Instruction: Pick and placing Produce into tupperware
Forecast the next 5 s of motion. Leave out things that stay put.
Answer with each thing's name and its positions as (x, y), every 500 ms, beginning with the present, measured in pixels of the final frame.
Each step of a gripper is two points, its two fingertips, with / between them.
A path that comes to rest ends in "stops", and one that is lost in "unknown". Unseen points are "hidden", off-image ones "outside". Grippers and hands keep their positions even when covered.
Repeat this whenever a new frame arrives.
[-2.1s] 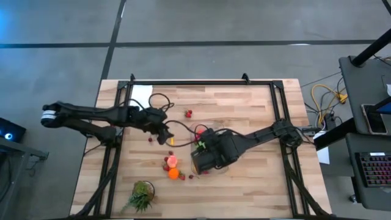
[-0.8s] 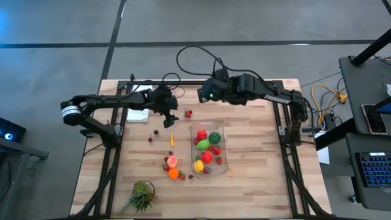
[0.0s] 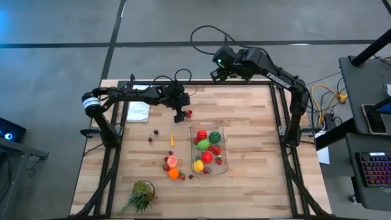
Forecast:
red strawberry: (188, 114) (188, 114) (188, 114) (188, 114) (188, 114) (187, 114) (187, 114) (187, 114) (184, 114) (181, 110) (187, 112)
robot's left gripper: (190, 104)/(190, 113) (189, 106)/(190, 115) (188, 108)/(188, 117) (191, 108)/(191, 117) (190, 109)/(190, 118) (189, 109)/(190, 117) (189, 109)/(189, 117) (189, 111)/(189, 117) (187, 112)/(187, 117) (182, 104)/(183, 108) (192, 109)/(191, 114)
robot's right gripper: (222, 73)/(231, 69) (228, 70)/(237, 66) (231, 76)/(239, 71) (231, 78)/(239, 73) (231, 78)/(239, 73) (231, 78)/(239, 73) (231, 77)/(239, 73) (231, 77)/(239, 73) (231, 77)/(239, 73) (227, 83)/(235, 79) (235, 83)/(245, 81)

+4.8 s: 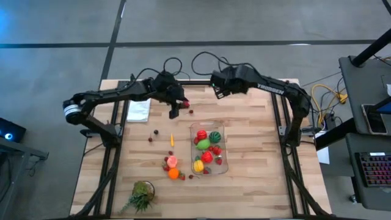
red strawberry: (185, 105) (191, 122) (197, 140) (197, 149) stops
robot's left gripper: (189, 101)/(189, 106) (202, 121)/(201, 125) (207, 132)/(207, 137) (211, 120)/(213, 128) (184, 102)/(190, 109) (181, 100)/(187, 106) (170, 102)/(176, 107) (156, 101)/(162, 106) stops
robot's right gripper: (229, 88)/(238, 84) (244, 80)/(254, 79) (254, 90)/(264, 87) (252, 91)/(262, 87) (255, 87)/(265, 82) (252, 84)/(262, 80) (221, 100)/(228, 95) (195, 105)/(201, 101) (190, 112)/(196, 107) stops

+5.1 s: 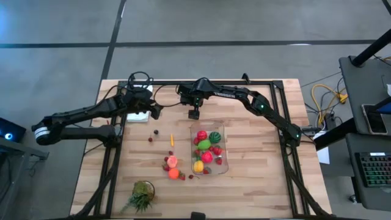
robot's right gripper: (193, 114)/(195, 104) (193, 115)/(195, 104) (193, 115)/(193, 104) (193, 116)/(193, 105) (192, 114)/(193, 108) (191, 118)/(193, 113) (190, 114)/(191, 109) (189, 116)/(190, 109) (190, 117)/(192, 111) (189, 115)/(191, 109) (186, 116)/(188, 109)

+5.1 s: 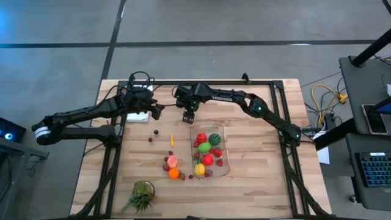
robot's left gripper: (158, 100)/(164, 106) (158, 100)/(164, 106) (158, 100)/(164, 105) (158, 100)/(164, 105) (158, 100)/(164, 106) (158, 100)/(165, 105) (160, 103)/(165, 108) (160, 104)/(165, 109) (163, 113)/(168, 118) (155, 115)/(160, 120) (147, 123)/(152, 126)
robot's right gripper: (187, 116)/(188, 110) (187, 116)/(189, 110) (188, 115)/(189, 111) (188, 111)/(189, 109) (184, 107)/(185, 105) (198, 113)/(200, 111) (203, 126)/(204, 124) (204, 140)/(206, 138) (210, 143)/(216, 138) (200, 132)/(210, 126) (199, 130)/(209, 125)

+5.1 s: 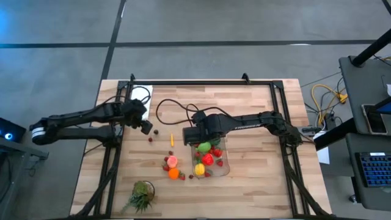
dark round berry: (156, 132) hidden hidden hidden hidden hidden hidden hidden hidden (208, 146) (204, 144)
clear plastic container: (209, 151) (209, 151) (209, 151) (209, 151) (209, 151) (209, 151) (209, 151) (209, 151) (209, 151) (205, 150) (201, 148)
robot's left gripper: (147, 123)/(152, 127) (151, 129)/(156, 133) (155, 132)/(160, 136) (157, 132)/(161, 135) (159, 132)/(161, 133) (168, 128)/(169, 130) (181, 122)/(181, 125) (196, 130)/(196, 132) (202, 131)/(203, 135) (193, 128)/(198, 132) (180, 129)/(186, 131)
robot's right gripper: (199, 130)/(208, 125) (197, 131)/(206, 126) (197, 131)/(206, 126) (198, 131)/(206, 126) (198, 131)/(206, 126) (197, 130)/(206, 124) (203, 113)/(213, 109) (216, 100)/(226, 96) (232, 101)/(243, 99) (235, 106)/(244, 99) (244, 104)/(253, 98)

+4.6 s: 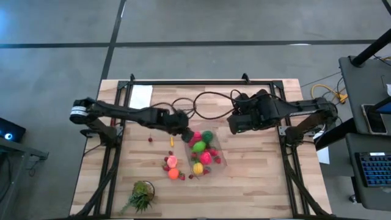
dark red cherry: hidden hidden (192, 139) (200, 138) (209, 137) stops
dark round berry: (208, 146) (203, 143) (199, 140) (204, 139) (212, 138) stops
clear plastic container: (204, 150) (200, 148) (197, 145) (202, 143) (209, 142) stops
robot's left gripper: (185, 129)/(191, 133) (181, 128)/(186, 130) (158, 128)/(165, 130) (166, 137)/(173, 139) (173, 134)/(179, 136) (149, 135)/(156, 136) (147, 138)/(154, 139) (148, 140)/(155, 141) (153, 141)/(156, 142) (158, 134)/(161, 134) (189, 118)/(190, 120)
robot's right gripper: (236, 106)/(245, 99) (247, 104)/(255, 98) (248, 106)/(256, 99) (245, 103)/(254, 97) (244, 103)/(252, 97) (242, 103)/(251, 97) (241, 99)/(250, 94) stops

